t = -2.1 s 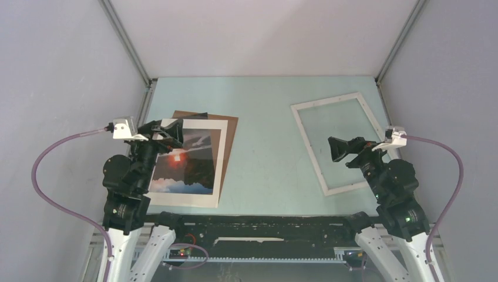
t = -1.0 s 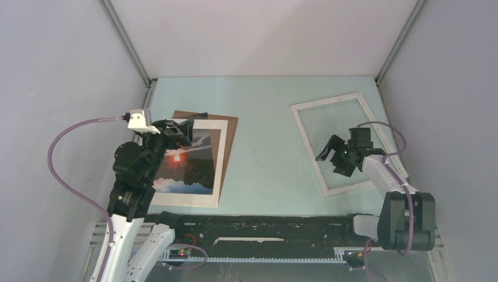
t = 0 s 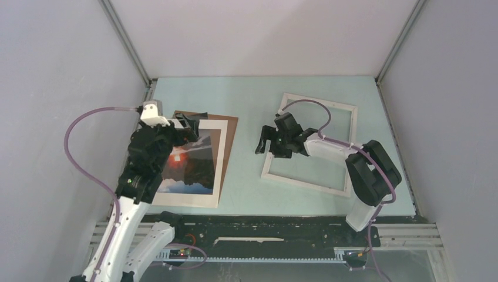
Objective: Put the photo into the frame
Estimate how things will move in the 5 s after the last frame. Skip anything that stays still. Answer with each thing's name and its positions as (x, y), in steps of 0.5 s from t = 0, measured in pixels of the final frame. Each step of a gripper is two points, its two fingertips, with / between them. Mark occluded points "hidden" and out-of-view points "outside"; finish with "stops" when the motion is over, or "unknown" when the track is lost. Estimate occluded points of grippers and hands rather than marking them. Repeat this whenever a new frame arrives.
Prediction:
robot's left gripper: (175, 122)/(198, 119) (157, 158)/(176, 145) (149, 151)/(164, 135) (153, 141)/(168, 128) (158, 144)/(171, 130) (161, 144)/(173, 130) (164, 143)/(176, 129) (168, 142)/(181, 128) stops
robot's right gripper: (258, 152)/(275, 155) (224, 152)/(238, 154) (226, 139)/(238, 144) (226, 142)/(237, 145) (224, 141)/(235, 145) (224, 140)/(234, 145) (228, 136)/(237, 143) (228, 137)/(235, 145) (229, 136)/(235, 143) (229, 137)/(235, 142) (227, 139)/(227, 139)

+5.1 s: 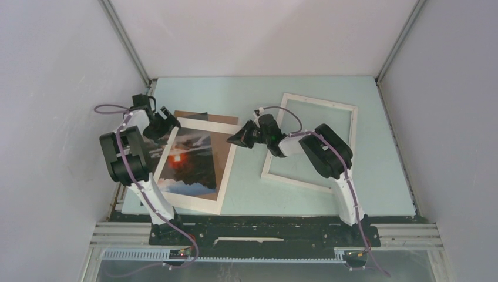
clear plastic pane: (196, 164) (239, 151) (252, 155) (254, 156) (250, 158) (256, 155) (278, 146) (295, 142) (302, 143) (306, 142) (307, 142)
robot's left gripper: (167, 142)/(181, 129) (198, 128)/(215, 118) (231, 154)/(245, 142) (236, 153)/(247, 140) (237, 153)/(248, 140) (238, 155)/(250, 142) (231, 143)/(246, 134) (245, 143)/(262, 136) (248, 148)/(264, 141) (252, 153)/(268, 147) (256, 151)/(270, 146)
robot's right gripper: (230, 138)/(230, 138) (282, 130)/(282, 130) (289, 138)/(291, 142) (285, 148)/(290, 156) (282, 154)/(285, 160) (282, 152)/(282, 152) (319, 136)/(319, 136) (330, 133)/(330, 133) (335, 138)/(335, 138) (339, 134)/(339, 134) (337, 133)/(337, 133)

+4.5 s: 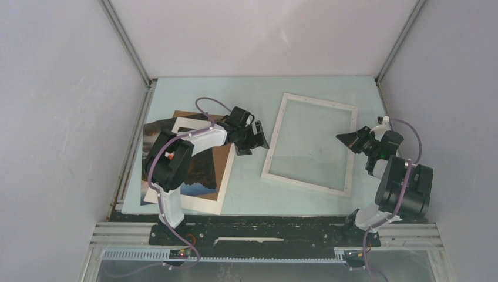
robot's right gripper: (339, 135)/(339, 135) (337, 133)/(337, 133) (337, 133)/(337, 133) (337, 132)/(337, 132) (337, 130)/(337, 130) (337, 129)/(337, 129) (337, 129)/(337, 129) (336, 129)/(336, 129) (334, 131)/(334, 132) (336, 126)/(341, 132) (340, 129)/(354, 138)

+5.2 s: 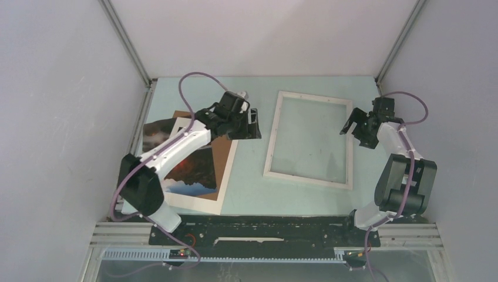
robot's left gripper: (243, 137)/(260, 136) (236, 137)/(255, 137) (250, 152)/(267, 149) (254, 153)/(271, 150) (255, 156)/(271, 154) (257, 158)/(273, 156) (257, 157)/(274, 155) (256, 157)/(273, 155) (255, 148)/(272, 145) (260, 130)/(276, 125) (264, 125)/(279, 122)
robot's right gripper: (343, 134)/(360, 144) (339, 139)/(353, 149) (336, 150)/(349, 159) (335, 151)/(348, 161) (337, 161)/(350, 172) (332, 166)/(343, 178) (341, 138)/(352, 150) (346, 99)/(354, 109) stops

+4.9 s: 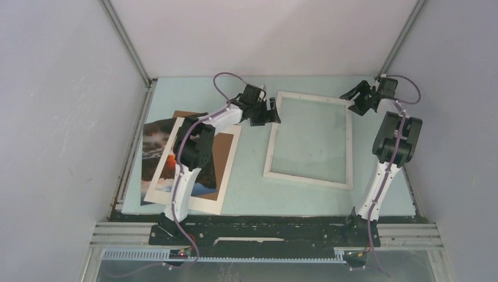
robot's left gripper: (265, 124)/(280, 122) (258, 126)/(274, 124) (231, 124)/(251, 121) (185, 156)/(203, 145) (199, 166)/(215, 154) (215, 171)/(231, 161) (220, 169)/(235, 159) (222, 167)/(237, 157) (234, 164)/(249, 155) (224, 156)/(241, 150) (230, 167)/(243, 161)
robot's right gripper: (342, 98)/(350, 107) (343, 98)/(353, 107) (292, 116)/(308, 122) (229, 150)/(244, 151) (237, 136)/(248, 142) (235, 129)/(245, 134) (231, 134)/(236, 139) (233, 138)/(238, 142) (244, 136)/(252, 141) (244, 130)/(254, 135) (239, 118)/(250, 123)

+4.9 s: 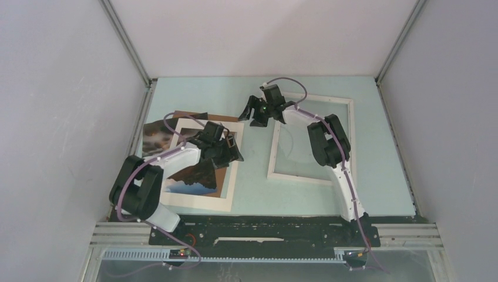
white mat board: (202, 164) (202, 165) (204, 169) (205, 171) (205, 171) (212, 167) (222, 162) (227, 160) (228, 159) stops
robot's left gripper: (229, 165)/(242, 159) (232, 166)/(243, 160) (235, 162)/(246, 156) (230, 157)/(247, 151) (187, 163)/(204, 151) (160, 159)/(173, 141) (173, 166)/(189, 153) (181, 195)/(198, 180) (185, 196)/(201, 181) (191, 200)/(206, 185) (199, 188)/(213, 172)
robot's right gripper: (240, 119)/(251, 124) (236, 121)/(244, 125) (235, 125)/(240, 132) (240, 128)/(245, 135) (233, 136)/(239, 138) (229, 143)/(238, 144) (248, 133)/(257, 135) stops

